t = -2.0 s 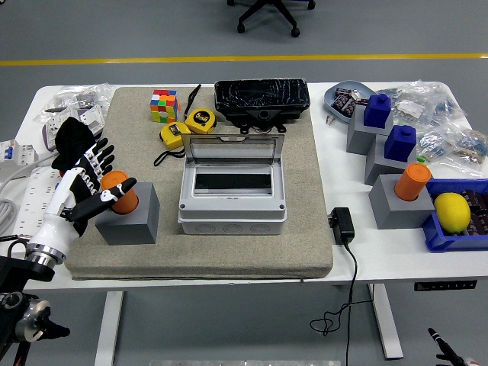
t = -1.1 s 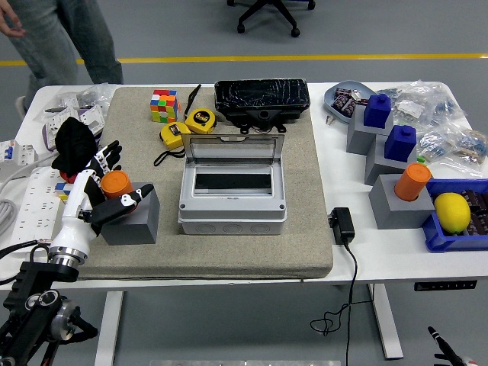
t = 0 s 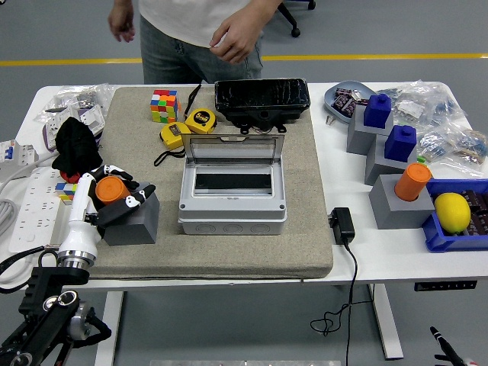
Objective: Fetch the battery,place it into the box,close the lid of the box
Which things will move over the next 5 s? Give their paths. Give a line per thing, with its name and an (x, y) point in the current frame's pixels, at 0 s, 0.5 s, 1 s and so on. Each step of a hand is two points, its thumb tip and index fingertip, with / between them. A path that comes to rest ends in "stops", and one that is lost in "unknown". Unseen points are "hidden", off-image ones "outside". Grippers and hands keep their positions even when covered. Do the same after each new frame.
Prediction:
orange cylindrical battery: (116, 195) (113, 194) (133, 171) (208, 168) (257, 175) (247, 170) (240, 170) (238, 171) (239, 171) (237, 172) (229, 180)
left robot hand: (154, 188)/(131, 178) (152, 181)/(130, 185) (179, 167)/(152, 165) (243, 185)/(230, 162) (297, 197)/(282, 169) (294, 186)/(272, 160) (292, 181)/(266, 156) (292, 181)/(266, 156) (294, 180)/(268, 154) (295, 180)/(273, 152) (297, 181)/(281, 152)
human hand on the left: (133, 32)/(129, 40) (178, 25)/(175, 30) (179, 37)/(176, 43) stops
human hand on the right: (212, 43)/(211, 51) (218, 133)/(216, 150) (216, 133)/(216, 150) (216, 133)/(216, 150) (216, 133)/(216, 150) (218, 129)/(215, 148) stops

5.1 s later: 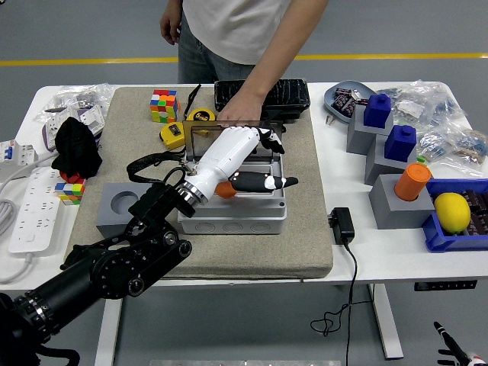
orange cylindrical battery: (227, 181) (226, 184) (226, 184) (235, 189) (240, 190) (239, 191) (242, 196) stops
grey box with transparent hinged lid: (233, 181) (233, 182) (233, 184) (233, 184) (233, 184) (233, 186) (236, 195) stops
left robot hand: (297, 181)/(283, 152) (329, 175)/(317, 137) (328, 121)/(311, 71) (292, 106)/(256, 56) (282, 133)/(242, 99) (279, 151)/(247, 128) (289, 164)/(254, 149) (295, 174)/(259, 160) (257, 140)/(227, 121) (192, 76)/(170, 50) (92, 75)/(98, 60)
human hand on the left: (175, 37)/(173, 44) (175, 37)/(172, 45) (177, 37)/(174, 43) (178, 36)/(175, 43) (176, 38)/(173, 45) (174, 39)/(171, 45) (173, 37)/(170, 43) (152, 32)/(148, 37) outside outside outside
human hand on the right: (219, 127)/(215, 147) (219, 129)/(216, 148) (320, 160)/(323, 174) (242, 174)/(235, 186) (290, 139)/(293, 147) (239, 131)/(240, 145) (237, 138)/(241, 152) (229, 139)/(235, 152) outside outside outside

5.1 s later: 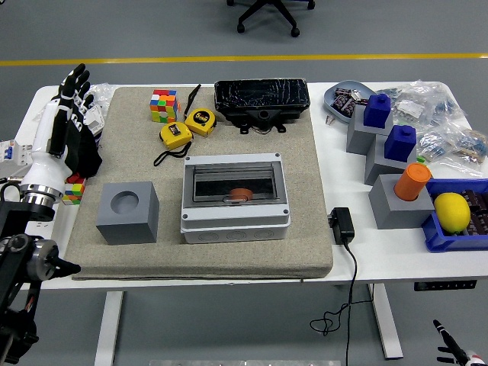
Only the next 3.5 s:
left robot hand: (71, 78)/(82, 66) (52, 85)/(83, 88) (54, 83)/(85, 85) (53, 84)/(85, 86) (51, 83)/(82, 85) (49, 82)/(82, 88) stops
right robot hand: (435, 321)/(438, 349) (437, 319)/(438, 348) (432, 319)/(434, 347) (432, 319)/(435, 348) (432, 321)/(434, 349) (435, 319)/(438, 350) (442, 330)/(443, 350) (444, 348)/(443, 351)

